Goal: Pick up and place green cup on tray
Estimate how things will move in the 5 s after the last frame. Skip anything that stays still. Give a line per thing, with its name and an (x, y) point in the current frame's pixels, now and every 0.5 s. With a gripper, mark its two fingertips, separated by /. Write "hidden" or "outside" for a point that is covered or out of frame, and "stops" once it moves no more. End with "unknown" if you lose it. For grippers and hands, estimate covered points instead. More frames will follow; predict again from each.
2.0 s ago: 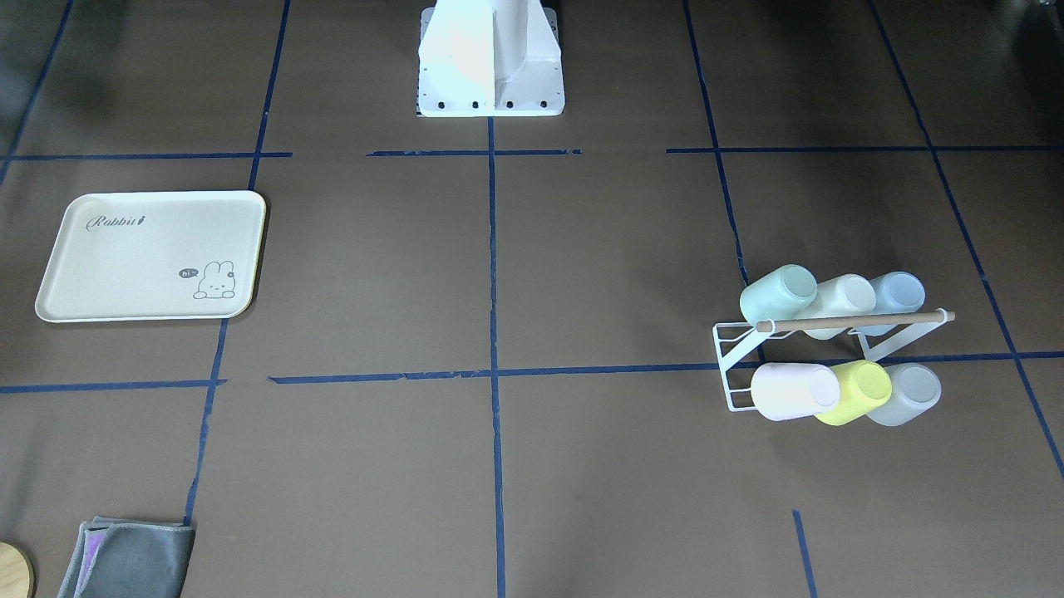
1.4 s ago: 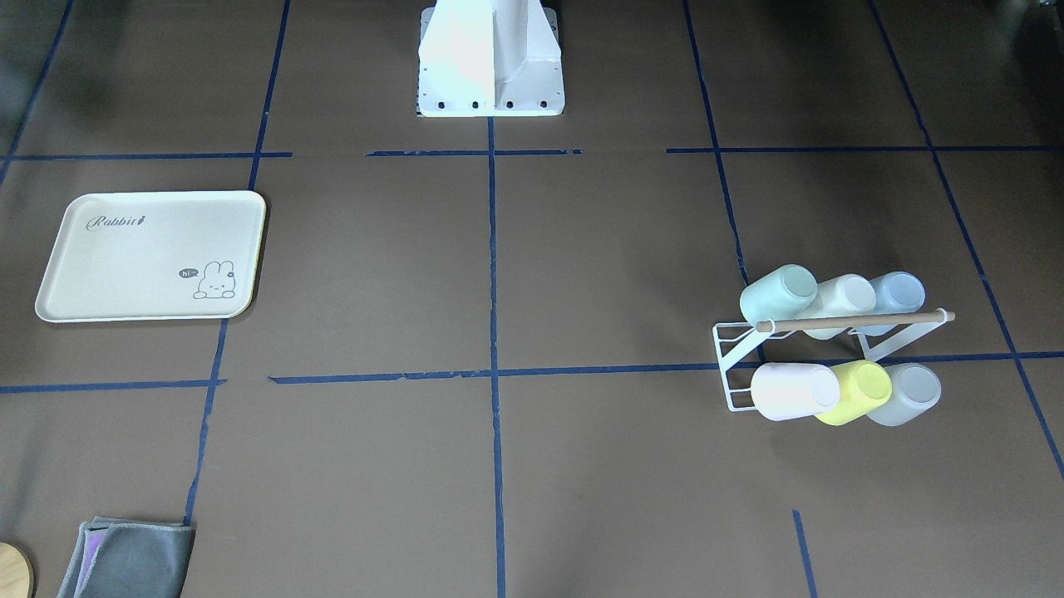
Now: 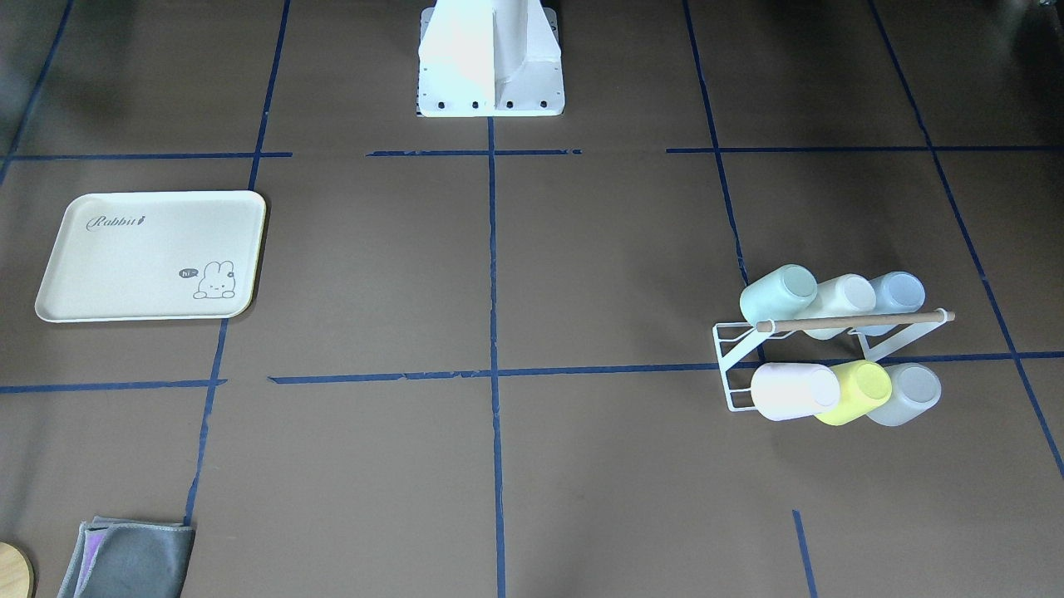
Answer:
white rabbit tray: (153, 256) (153, 256) (153, 256) (153, 256) (153, 256) (153, 256) (153, 256) (153, 256) (152, 258) (164, 258) (188, 256)
robot's right gripper: outside outside outside outside (47, 246)/outside (75, 249)/(19, 246) (83, 257)/(29, 254) (79, 260)/(44, 259) (65, 259)/(57, 259) (67, 257)/(63, 257) (77, 243)/(74, 244)

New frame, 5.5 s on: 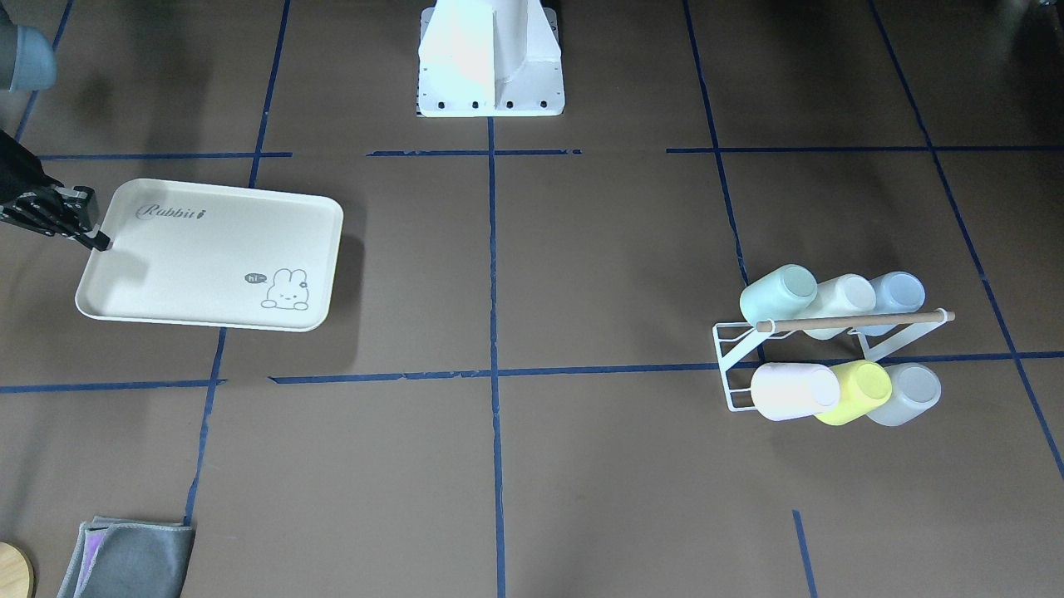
white rabbit tray: (211, 254) (311, 255) (397, 261) (452, 279) (478, 279) (489, 269) stops
robot's left gripper: outside outside outside outside outside outside outside outside outside outside/(1056, 216) outside/(989, 213)
robot's right gripper: (108, 248)/(105, 248) (190, 252)/(187, 253) (309, 265)/(306, 266) (367, 285)/(364, 286) (385, 278)/(382, 278) (395, 267)/(393, 267) (400, 262)/(391, 263) (416, 250)/(372, 259) (405, 244)/(353, 251) (370, 243)/(314, 243) (311, 245)/(246, 242)

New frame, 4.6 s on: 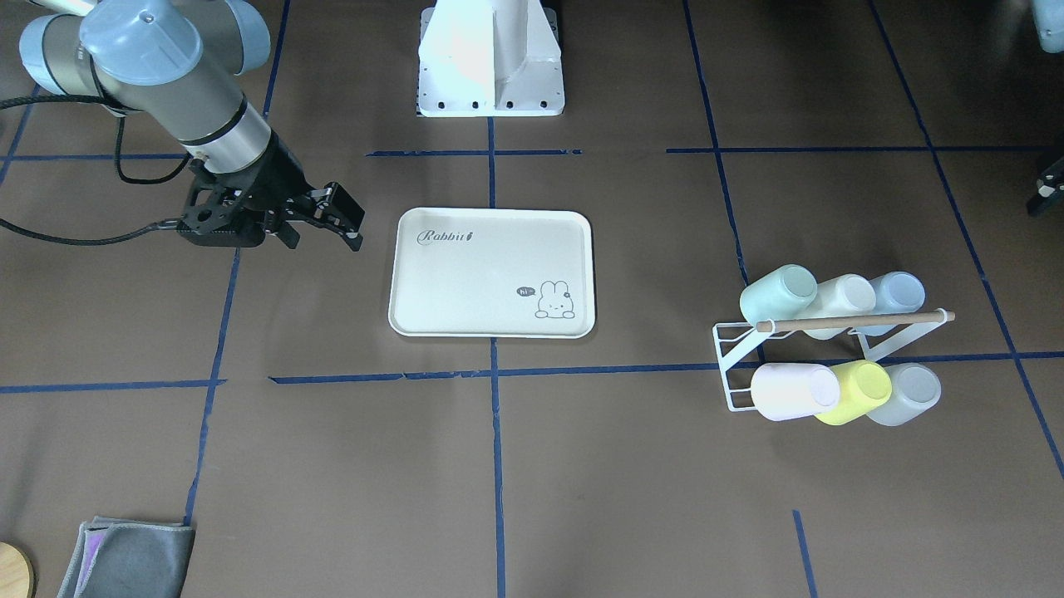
robot's left gripper: outside/(1034, 213) outside/(970, 210) (1031, 214)/(947, 194) (900, 201)/(861, 181) (817, 218)/(819, 188) (768, 247)/(797, 211) (744, 272)/(781, 234) (740, 283)/(779, 243) (751, 293)/(789, 253) (756, 310)/(793, 271) (759, 314)/(795, 275)
robot's right gripper: (357, 245)/(299, 244) (289, 242)/(220, 240) (212, 246)/(136, 246) (99, 248)/(15, 254) (28, 241)/outside (20, 240)/outside stops

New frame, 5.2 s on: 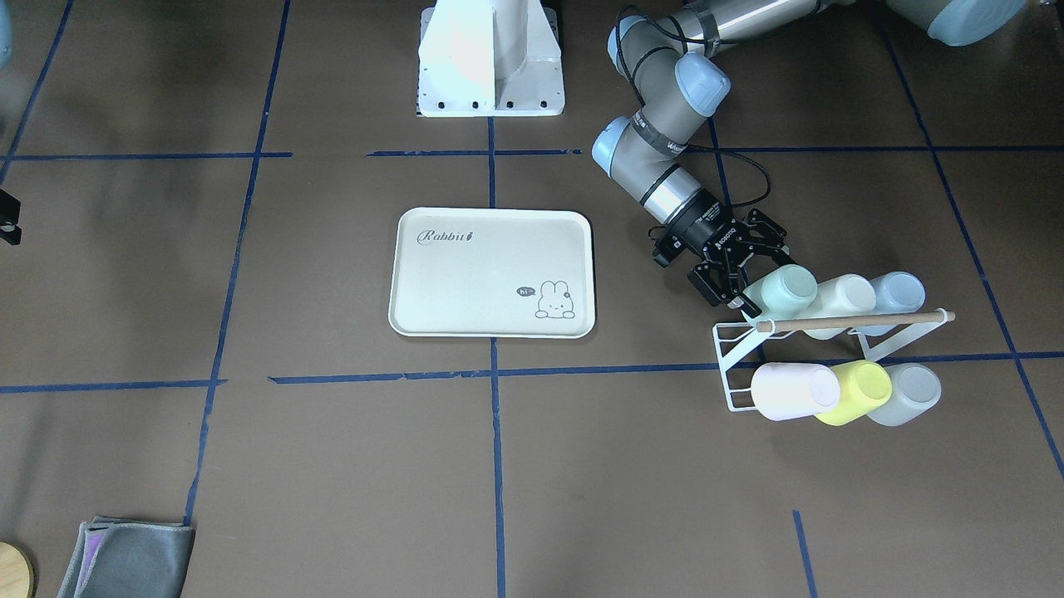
pale green cup: (778, 294) (778, 294) (779, 294) (780, 294) (781, 294) (783, 294) (785, 294) (787, 293) (788, 287) (790, 281) (790, 273)
robot's left gripper: (761, 315)/(797, 276) (767, 321)/(802, 282) (766, 326)/(801, 287) (770, 327)/(803, 289) (778, 329)/(808, 294) (785, 329)/(811, 299) (789, 329)/(814, 300) (789, 327)/(815, 297) (788, 324)/(815, 295) (791, 318)/(818, 288) (795, 305)/(822, 275)

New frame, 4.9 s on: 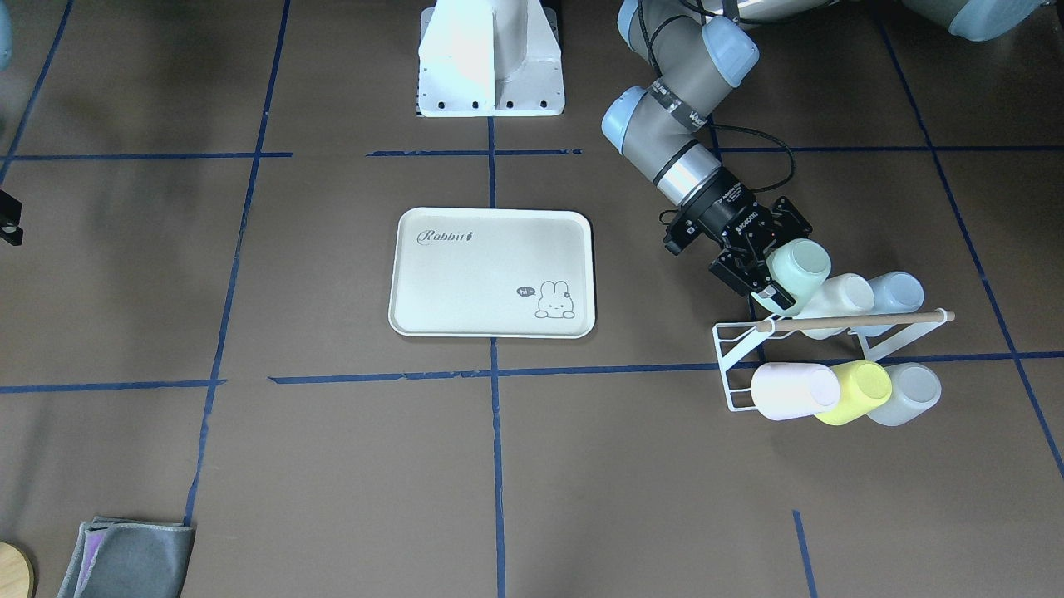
pale green cup: (791, 276) (781, 259) (770, 241) (759, 224) (722, 223) (679, 232) (632, 252) (590, 257) (561, 260) (551, 265) (540, 270)
robot's left gripper: (795, 306)/(822, 276) (797, 285)/(827, 256) (804, 259)/(832, 234) (772, 249)/(782, 235) (746, 246)/(725, 239) (709, 248)/(666, 243) (656, 279)/(606, 270) (608, 289)/(560, 275) (568, 288)/(525, 269) (542, 297)/(502, 274) (545, 305)/(506, 282)

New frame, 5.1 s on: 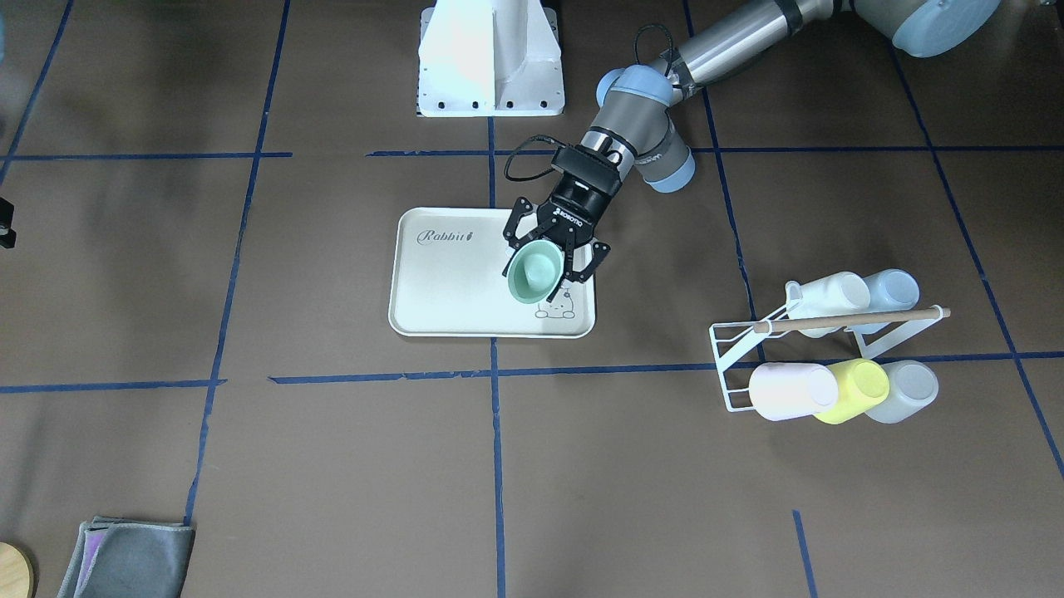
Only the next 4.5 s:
pale green cup: (539, 271) (526, 255) (515, 250) (506, 251) (503, 252) (501, 252) (499, 252) (497, 252) (497, 258) (497, 264)
robot's left gripper: (543, 302)/(504, 279) (526, 279)/(487, 257) (527, 283)/(489, 263) (514, 281)/(477, 261) (508, 281)/(471, 261) stops

